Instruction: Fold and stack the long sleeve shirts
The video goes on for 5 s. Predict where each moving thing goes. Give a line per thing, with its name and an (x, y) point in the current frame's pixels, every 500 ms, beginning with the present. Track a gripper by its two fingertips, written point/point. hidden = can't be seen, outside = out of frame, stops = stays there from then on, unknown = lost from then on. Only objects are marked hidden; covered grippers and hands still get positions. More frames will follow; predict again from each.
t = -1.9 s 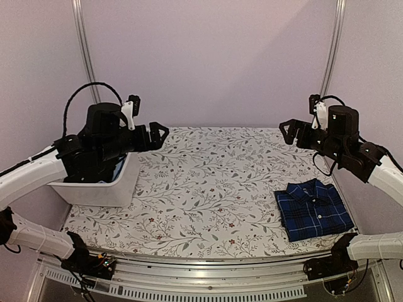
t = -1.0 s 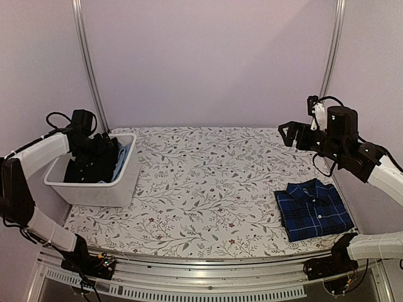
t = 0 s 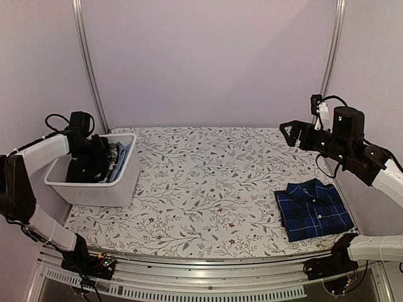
black and white checkered shirt: (106, 164) (131, 143) (139, 125) (120, 109) (105, 106) (110, 132) (114, 153) (118, 159) (118, 159) (119, 160) (118, 156)
black garment: (88, 164) (127, 112) (133, 72) (86, 50) (54, 46) (65, 81) (68, 122) (73, 159) stops
robot's left gripper: (99, 153)/(101, 152) (116, 113)/(118, 112) (179, 53)/(181, 52) (113, 50)/(115, 49) (31, 19)/(34, 18) (91, 76)/(93, 75) (63, 112)/(65, 110) (75, 138)/(93, 122) (93, 153)/(116, 142) (97, 158)/(110, 152) (103, 131)/(104, 131)
robot's right gripper: (280, 127)/(301, 130) (279, 127)/(300, 130) (277, 121)/(299, 124) (273, 124)/(294, 126) (266, 128)/(287, 130) (257, 131)/(275, 132) (245, 143)/(262, 142) stops

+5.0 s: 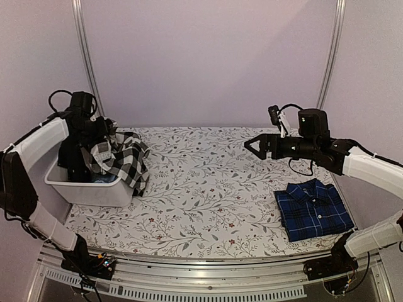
black and white checkered shirt: (118, 157) (122, 141) (166, 133) (210, 134) (220, 173) (223, 182) (223, 182) (223, 182) (223, 182) (219, 174) (216, 158)
robot's left gripper: (103, 134)/(104, 134) (104, 91)/(105, 91) (144, 56)/(144, 55) (204, 79)/(204, 79) (197, 133)/(212, 131) (173, 142)/(192, 140) (182, 190)/(200, 190) (192, 203)/(207, 202) (197, 197)/(197, 197) (167, 151)/(167, 151) (140, 79)/(140, 79)
robot's right gripper: (244, 145)/(260, 144) (244, 145)/(261, 144) (247, 142)/(265, 141) (260, 134)/(279, 133) (260, 148)/(281, 147) (252, 160)/(271, 157) (237, 170)/(253, 167) (227, 186)/(240, 183) (230, 180)/(231, 180) (277, 132)/(278, 132) (318, 92)/(319, 92)

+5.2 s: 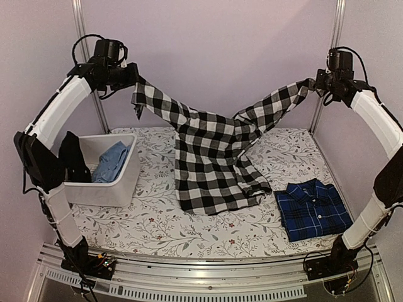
black and white checkered shirt: (216, 151) (220, 161) (222, 166) (222, 166) (222, 166) (222, 166) (222, 166) (220, 168) (217, 176) (217, 186) (216, 189)
robot's left gripper: (136, 79)/(136, 79) (149, 99)/(149, 99) (148, 111)/(163, 106) (159, 130)/(176, 126) (164, 192)/(177, 190) (174, 199)/(184, 198) (176, 201)/(184, 201) (176, 203)/(176, 203) (158, 207)/(158, 207) (150, 218)/(150, 218) (152, 194)/(162, 196)
robot's right gripper: (326, 78)/(328, 79) (320, 91)/(322, 91) (296, 121)/(312, 122) (273, 137)/(293, 137) (243, 163)/(256, 160) (234, 187)/(242, 185) (237, 195)/(243, 193) (250, 186)/(250, 186) (274, 201)/(274, 201) (271, 227)/(272, 227) (261, 170)/(272, 171)

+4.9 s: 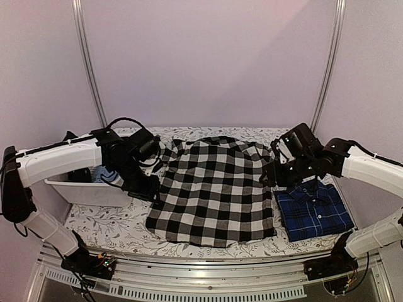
black and white checkered shirt: (216, 189) (216, 189) (216, 191) (215, 196) (213, 200) (214, 199) (214, 199) (214, 199) (211, 189) (212, 185) (213, 184)
robot's left gripper: (149, 200)/(159, 202) (182, 186)/(190, 187) (197, 202)/(203, 203) (192, 218)/(198, 219) (186, 222)/(193, 223) (195, 209)/(202, 209) (186, 165)/(193, 164) (177, 162)/(184, 162) (170, 153)/(176, 151) (171, 150)/(180, 148) (182, 131)/(195, 128)
robot's right gripper: (260, 180)/(273, 181) (244, 127)/(245, 127) (228, 134)/(228, 134) (223, 148)/(223, 148) (231, 146)/(231, 146) (242, 140)/(243, 142) (239, 136)/(243, 139) (251, 158)/(256, 160) (250, 155)/(255, 157) (252, 148)/(261, 151) (266, 146)/(278, 149)

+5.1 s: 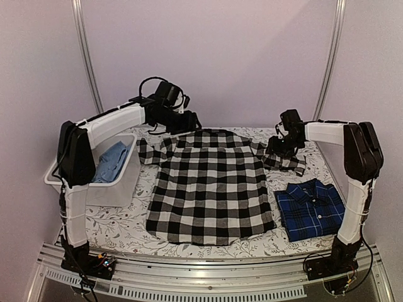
robot's left gripper: (187, 131)/(200, 128) (191, 151)/(205, 149) (195, 153)/(209, 152) (200, 155)/(213, 153) (210, 149)/(221, 144) (212, 154)/(222, 146) (222, 160)/(234, 152) (225, 165)/(235, 158) (231, 160)/(232, 160) (228, 132)/(229, 132) (228, 123)/(228, 123)
robot's right gripper: (266, 152)/(277, 154) (270, 164)/(279, 165) (275, 164)/(276, 164) (277, 150)/(277, 150) (255, 141)/(255, 141) (240, 153)/(240, 153) (234, 158)/(234, 158) (231, 164)/(231, 164) (229, 166)/(233, 165) (248, 165)/(259, 166) (262, 206)/(271, 207)

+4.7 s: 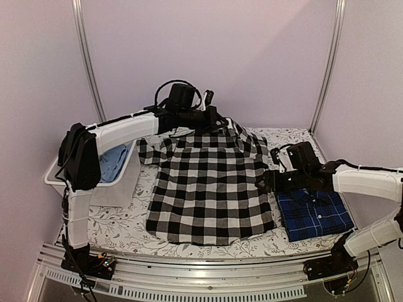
black and white checkered shirt: (209, 184) (209, 184) (208, 184) (207, 183) (202, 182) (197, 182) (195, 182) (193, 183) stops
robot's left gripper: (227, 124)/(227, 124) (228, 119)/(229, 119) (230, 112)/(230, 112) (223, 87)/(223, 87) (208, 89)/(208, 89) (190, 95)/(190, 95) (179, 91)/(179, 91) (178, 93)/(178, 93) (174, 87)/(174, 87) (172, 91)/(172, 91) (173, 96)/(173, 96)
robot's right gripper: (254, 184)/(268, 185) (264, 215)/(273, 216) (270, 224)/(274, 224) (272, 228)/(272, 228) (252, 221)/(252, 221) (228, 227)/(228, 227) (219, 225)/(219, 225) (216, 229)/(216, 229) (215, 231)/(215, 231) (211, 230)/(211, 230) (208, 234)/(210, 235)

